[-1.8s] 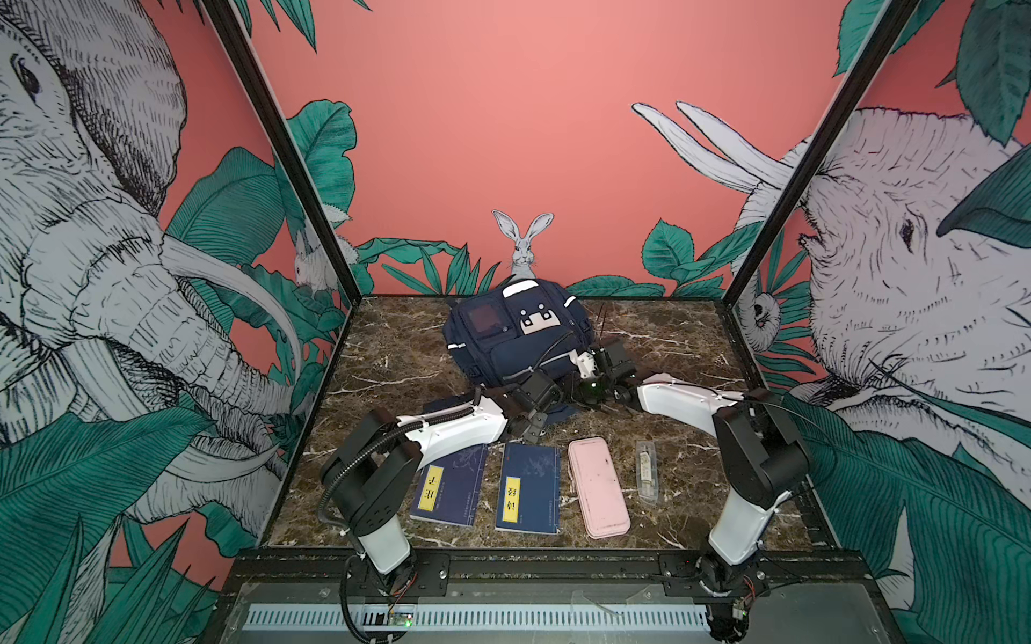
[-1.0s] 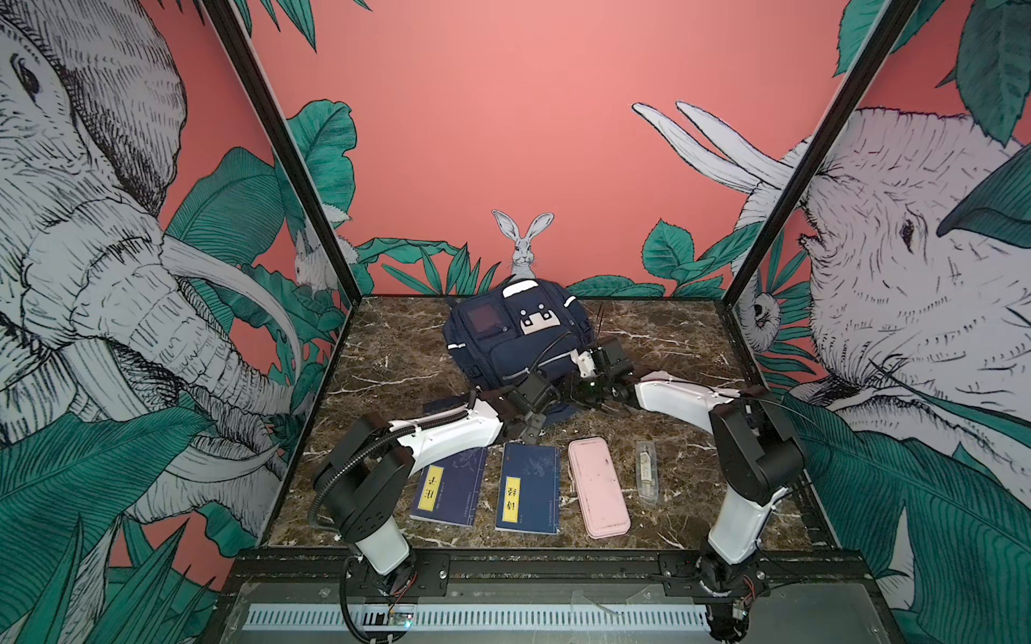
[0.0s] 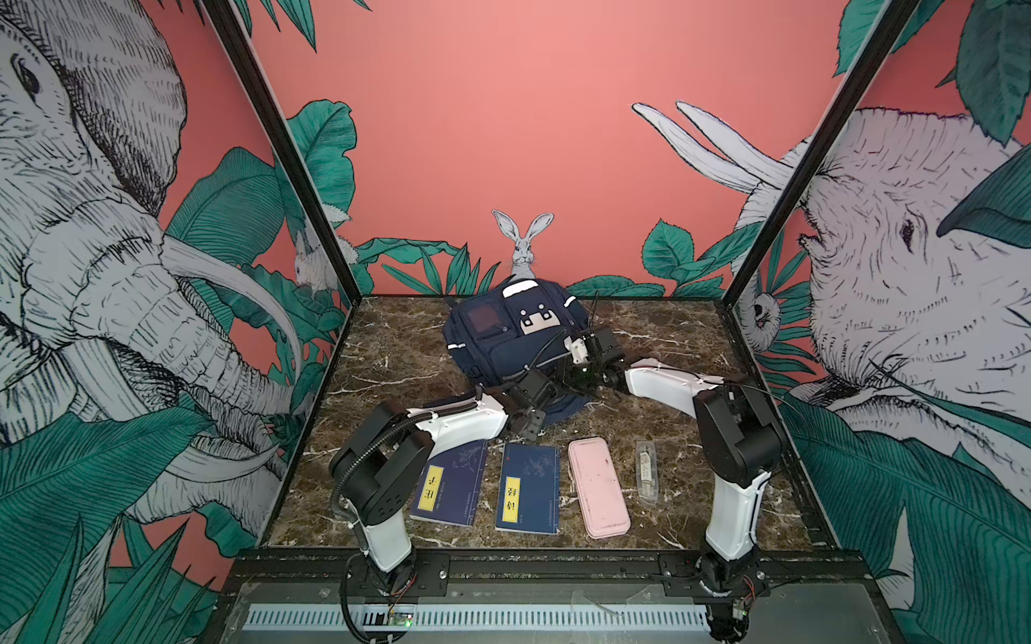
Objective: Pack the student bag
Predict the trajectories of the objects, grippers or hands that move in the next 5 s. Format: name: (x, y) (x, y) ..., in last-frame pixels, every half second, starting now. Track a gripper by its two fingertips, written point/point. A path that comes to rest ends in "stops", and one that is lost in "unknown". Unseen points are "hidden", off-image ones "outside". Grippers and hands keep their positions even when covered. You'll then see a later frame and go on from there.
left gripper: (557, 409)/(553, 414) (553, 410)/(549, 414) (549, 410)/(545, 414) (538, 410)/(535, 413) (519, 409)/(515, 412) (536, 412)/(532, 415) (554, 415)/(549, 418) (568, 409)/(564, 412) (582, 401)/(578, 404) (557, 400)/(554, 403) (533, 400)/(530, 403)

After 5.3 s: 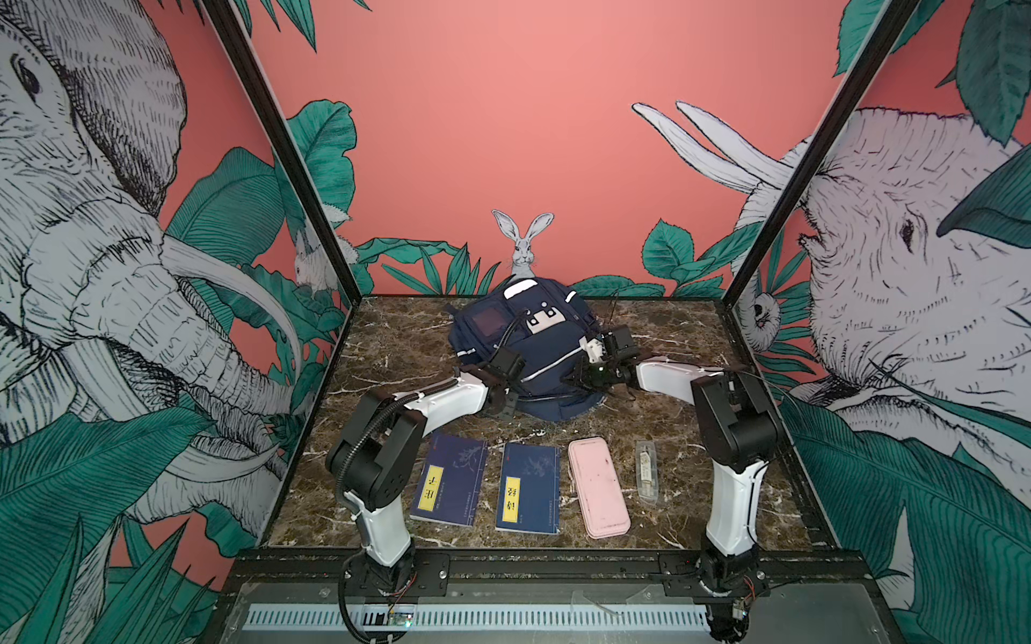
left gripper: (519, 399)/(515, 402) (485, 378)/(482, 382) (480, 367)/(477, 370) (492, 380)/(485, 386) (499, 400)/(490, 408) (499, 432)/(491, 439) (498, 463)/(492, 469) (498, 481)/(494, 487) stops
right gripper: (577, 374)/(580, 378) (577, 374)/(580, 378) (578, 374)/(582, 378) (577, 383)/(582, 390) (571, 401)/(576, 411) (558, 432)/(563, 444) (544, 464)/(549, 478) (535, 480)/(541, 494) (535, 472)/(541, 486) (539, 468)/(544, 480) (542, 466)/(546, 475)

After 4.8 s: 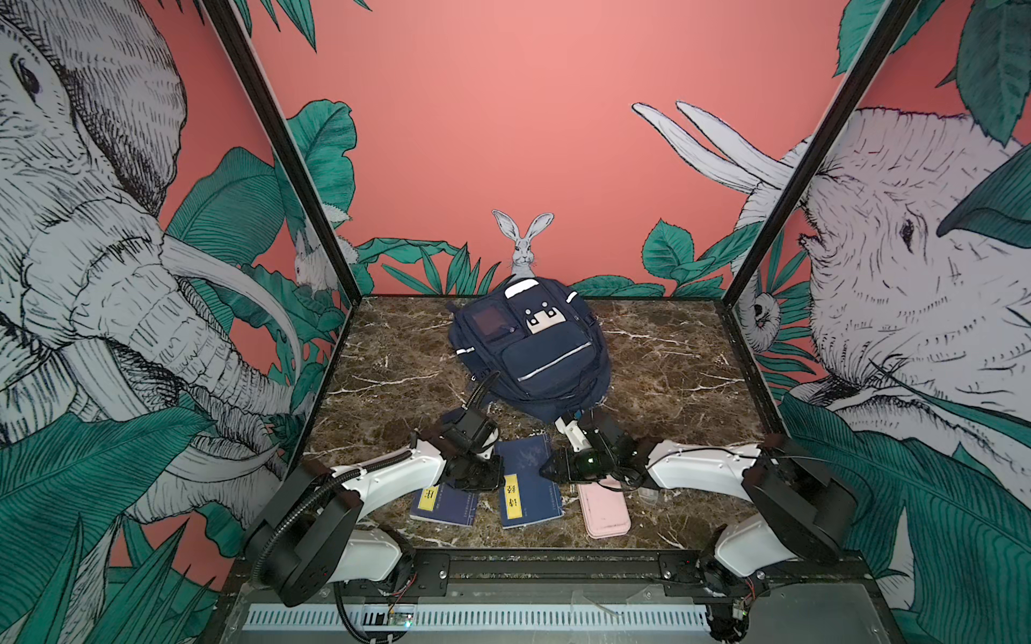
blue book with yellow label: (528, 480) (530, 475) (530, 472) (536, 457) (585, 406) (635, 388) (640, 385) (643, 393) (641, 396) stops
left gripper: (503, 478)/(498, 485) (506, 477)/(501, 483) (511, 475)/(506, 481) (514, 456)/(507, 464) (532, 404)/(522, 415) (557, 383)/(546, 393) (582, 390)/(572, 401) stops
right gripper: (541, 467)/(546, 478) (542, 463)/(546, 471) (543, 460)/(546, 467) (546, 448)/(548, 452) (598, 402)/(598, 407) (648, 388)/(648, 393) (652, 386)/(652, 391) (656, 393)/(656, 398) (654, 396)/(654, 401) stops

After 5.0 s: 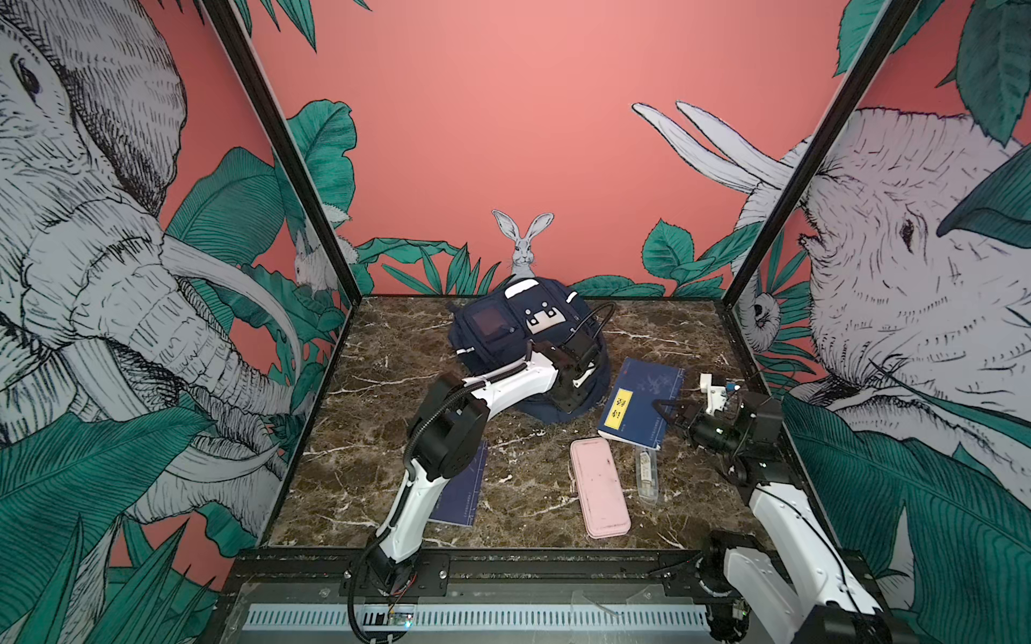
blue book with yellow label: (640, 402) (640, 402) (634, 387) (622, 370) (599, 356) (577, 343) (551, 333) hidden hidden hidden hidden
left gripper: (578, 394)/(575, 398) (581, 382)/(578, 386) (587, 353)/(584, 356) (585, 328)/(582, 332) (582, 320)/(578, 324) (580, 319)/(577, 322) (580, 319)/(576, 322) (578, 320)/(575, 324) (578, 320)/(575, 323) (579, 323)/(576, 327) (586, 335)/(583, 338)
right gripper: (652, 401)/(652, 406) (652, 401)/(652, 406) (648, 387)/(648, 392) (636, 370)/(636, 375) (614, 357)/(614, 362) (591, 346)/(591, 351) (562, 339)/(562, 344) (548, 338)/(548, 344) (547, 340)/(545, 350) (567, 347)/(566, 359) (599, 365)/(601, 377)

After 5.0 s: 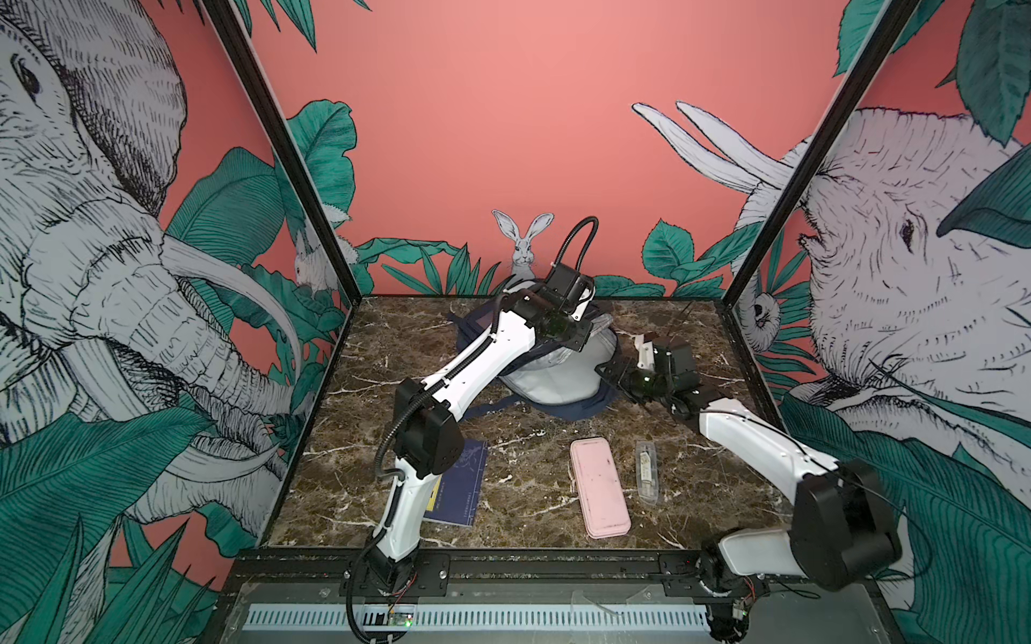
indigo book with yellow label: (449, 478) (449, 478) (449, 478) (449, 478) (449, 478) (456, 475) (474, 475) (474, 475) (476, 471) (492, 454) (495, 454)
left gripper: (586, 335)/(583, 338) (609, 364)/(601, 370) (574, 365)/(562, 374) (488, 415)/(478, 423) (449, 456)/(443, 462) (449, 459)/(443, 465) (461, 451)/(454, 457) (461, 452)/(454, 459) (464, 452)/(457, 458) (482, 449)/(476, 456) (484, 450)/(478, 457)
right gripper: (599, 365)/(601, 377) (614, 401)/(615, 414) (607, 411)/(609, 422) (561, 420)/(564, 431) (548, 431)/(551, 443) (533, 443)/(538, 454) (517, 452)/(522, 464) (509, 477)/(517, 488) (502, 461)/(508, 473) (508, 423)/(512, 433) (519, 432)/(523, 443)

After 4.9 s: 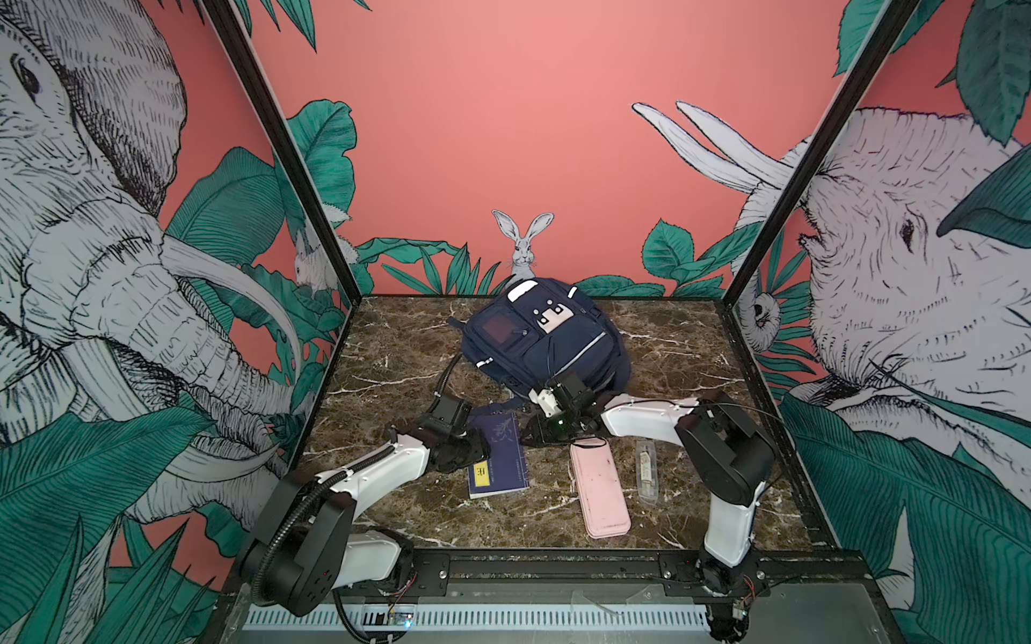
indigo book with yellow label: (495, 454) (495, 455) (498, 455) (505, 449) (509, 444) (510, 441) (529, 424) (604, 383) (659, 387) (665, 396) (662, 402)
left gripper: (485, 449)/(478, 456) (481, 454)/(475, 460) (480, 457)/(473, 463) (485, 454)/(478, 460) (490, 452)/(483, 459) (489, 450)/(483, 457) (492, 432)/(485, 441) (530, 388)/(520, 398) (599, 382)/(588, 393) (611, 384)/(600, 395) (611, 388)/(601, 398)
right gripper: (520, 431)/(524, 443) (515, 434)/(519, 445) (512, 436)/(516, 447) (516, 434)/(520, 444) (521, 433)/(522, 441) (522, 432)/(524, 437) (537, 420)/(538, 424) (611, 385)/(611, 390) (667, 390)/(667, 395) (673, 399)/(673, 404) (672, 406)/(672, 411)

